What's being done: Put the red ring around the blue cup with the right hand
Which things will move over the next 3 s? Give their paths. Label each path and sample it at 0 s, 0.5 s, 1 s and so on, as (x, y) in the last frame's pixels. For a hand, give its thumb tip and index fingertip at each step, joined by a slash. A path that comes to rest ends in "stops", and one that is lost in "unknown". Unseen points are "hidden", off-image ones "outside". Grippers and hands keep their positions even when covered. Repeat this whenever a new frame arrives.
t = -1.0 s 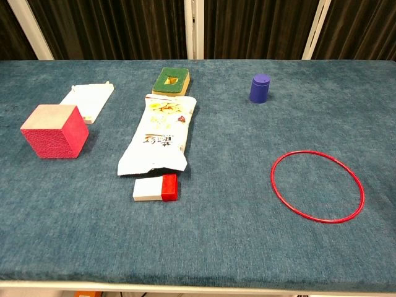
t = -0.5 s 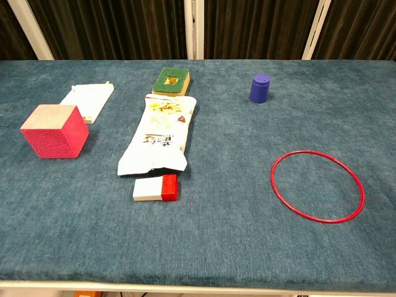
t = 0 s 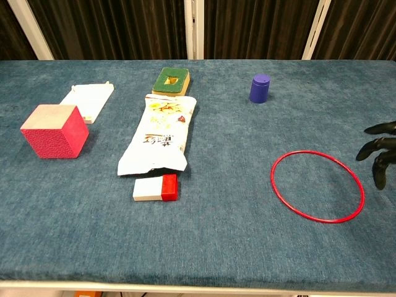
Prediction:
red ring: (317, 186) (317, 186) (317, 186) (314, 184) (326, 160) (315, 106) (283, 79)
right robot hand: (395, 201)/(380, 187) (368, 213)/(353, 201) (362, 210)/(358, 207) (358, 207)/(354, 205) (363, 192)/(360, 190) (349, 136)/(345, 134) (311, 102)/(308, 99)

